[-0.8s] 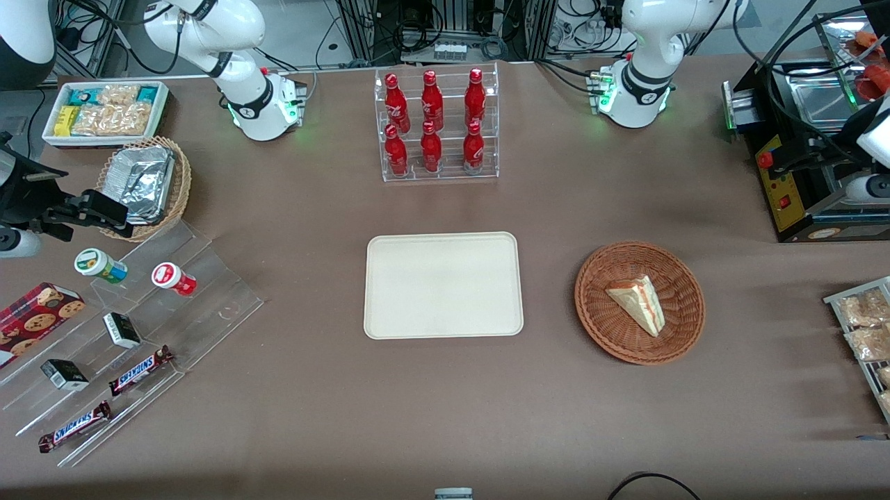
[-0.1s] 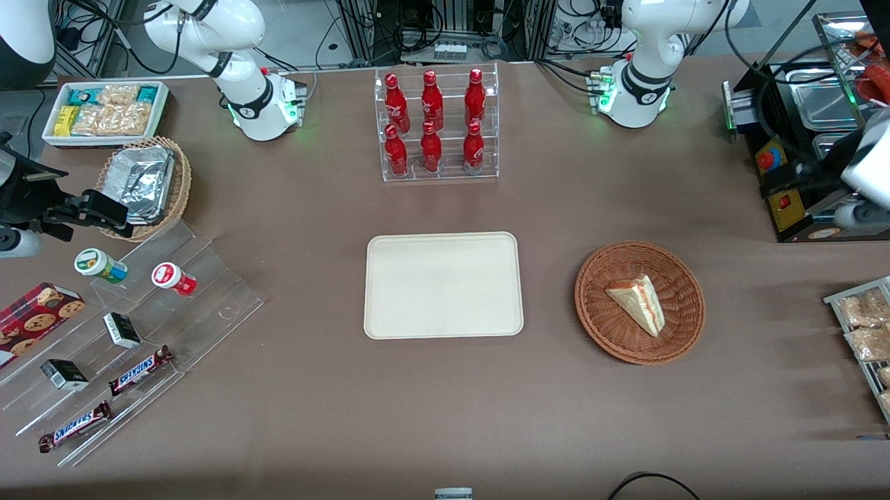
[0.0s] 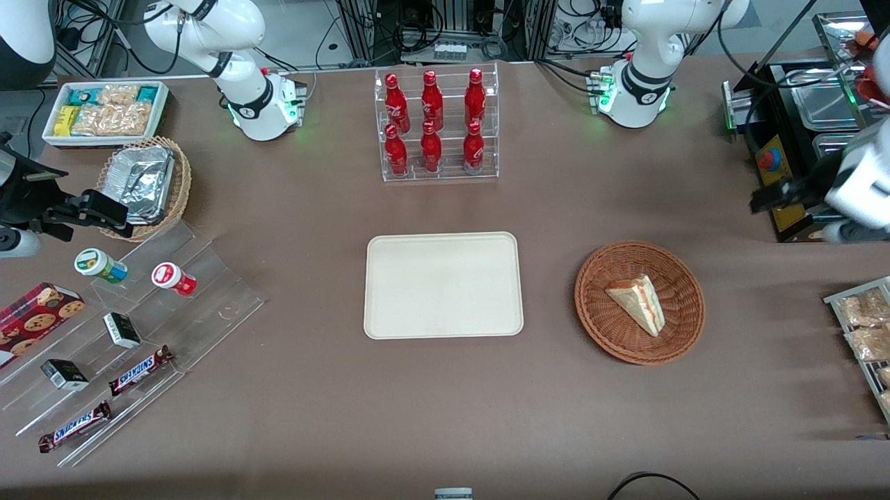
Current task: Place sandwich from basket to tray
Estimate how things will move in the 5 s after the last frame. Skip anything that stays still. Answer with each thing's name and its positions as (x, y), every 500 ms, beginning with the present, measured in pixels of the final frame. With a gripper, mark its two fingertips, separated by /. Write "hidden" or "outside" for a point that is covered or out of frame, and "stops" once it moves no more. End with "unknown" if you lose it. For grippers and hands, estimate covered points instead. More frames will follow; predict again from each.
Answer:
triangular sandwich: (638, 303) (638, 303) (638, 303) (638, 303) (598, 297) (537, 289) (479, 286) (449, 287) stops
right gripper: (815, 228)/(822, 237) (745, 297)/(762, 288) (699, 303)/(717, 291) (654, 309)/(673, 295) (594, 304)/(615, 293) (529, 293)/(550, 288) (468, 288)/(490, 287) (452, 286)/(474, 286) (478, 281)/(504, 281) (496, 278)/(524, 278) outside

